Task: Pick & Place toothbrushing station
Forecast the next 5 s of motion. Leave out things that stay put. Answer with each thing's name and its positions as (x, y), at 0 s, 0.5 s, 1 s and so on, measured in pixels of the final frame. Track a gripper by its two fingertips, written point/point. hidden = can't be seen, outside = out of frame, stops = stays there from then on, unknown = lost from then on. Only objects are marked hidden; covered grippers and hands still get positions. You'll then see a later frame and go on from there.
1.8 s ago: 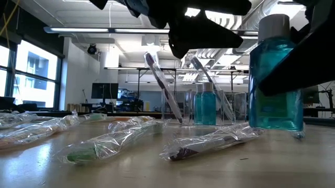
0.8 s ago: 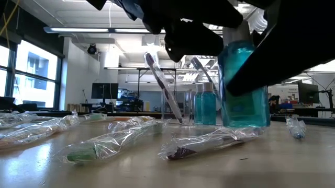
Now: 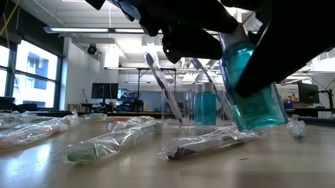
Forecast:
blue mouthwash bottle: (250, 79) (247, 86) (250, 84) (252, 83) (250, 83) (246, 87) (233, 68) (214, 34) (201, 22) (197, 33) (196, 41)
robot's left gripper: (229, 57)/(233, 31) (228, 59)/(231, 32) (243, 65)/(249, 37) (243, 64)/(250, 37) (241, 61)/(243, 51) (240, 61)/(242, 51) (237, 63)/(238, 53) (209, 18)/(208, 9) (204, 11)/(203, 5) (199, 25)/(197, 21) (197, 32)/(192, 29)
robot's right gripper: (235, 89)/(232, 94) (233, 96)/(230, 101) (233, 94)/(230, 99) (235, 93)/(232, 97) (234, 92)/(231, 97) (241, 91)/(234, 99) (276, 97)/(261, 109) outside outside outside outside

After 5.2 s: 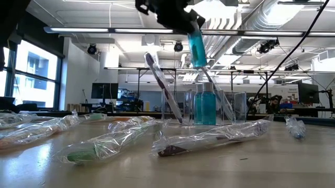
blue mouthwash bottle: (197, 45) (195, 62) (194, 66) (194, 70) (193, 74) (190, 84) (191, 102) stops
robot's left gripper: (198, 38)/(193, 35) (196, 51)/(192, 49) (196, 56)/(192, 54) (193, 62)/(189, 60) (193, 63)/(189, 62) (189, 75)/(184, 73) (194, 73)/(187, 70) (196, 52)/(190, 49) (185, 12)/(178, 3) outside (82, 21)/(82, 4)

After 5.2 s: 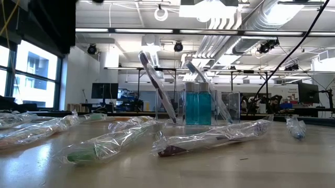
wrapped orange toothbrush: (36, 131) (36, 131) (36, 131) (35, 130) (35, 130) (37, 128) (50, 125) (88, 32) (136, 6) (168, 23) (179, 27)
robot's left gripper: (70, 57)/(75, 52) (62, 100)/(78, 93) (57, 102)/(75, 98) (52, 113)/(72, 110) (47, 131)/(66, 127) (33, 146)/(34, 146) (70, 117)/(70, 117) (122, 26)/(122, 25) outside (180, 17)/(180, 17) (186, 14)/(186, 14)

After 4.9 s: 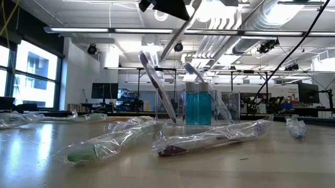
wrapped orange toothbrush: (181, 29) (170, 19) (158, 9) (162, 21) (176, 47) (174, 62) (173, 77) (175, 77) (174, 79) (173, 81) (175, 83)
robot's left gripper: (187, 18)/(187, 18) (175, 11)/(175, 11) (151, 6)/(151, 6) (169, 15)/(169, 15) (177, 34)/(177, 34) (180, 53)/(180, 53) (175, 64)/(175, 64) (179, 61)/(179, 61) (175, 69)/(175, 69) (176, 69)/(176, 69) (174, 71)/(177, 69)

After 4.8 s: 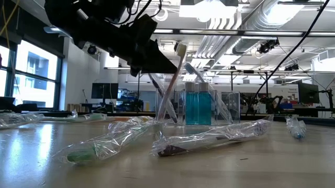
wrapped orange toothbrush: (172, 82) (180, 83) stops
robot's left gripper: (175, 71)/(176, 69) (177, 64)/(180, 61) (178, 39)/(180, 36) outside outside outside (162, 4)/outside (160, 11)/(157, 1) (158, 16)/(156, 6) (159, 15)/(156, 5) (159, 14)/(157, 3)

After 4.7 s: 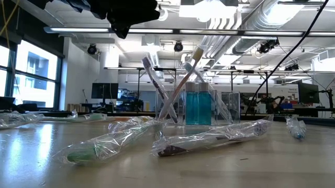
robot's left gripper: (159, 14)/(157, 4) (159, 14)/(157, 3) (159, 14)/(157, 3) outside outside outside outside outside outside outside outside

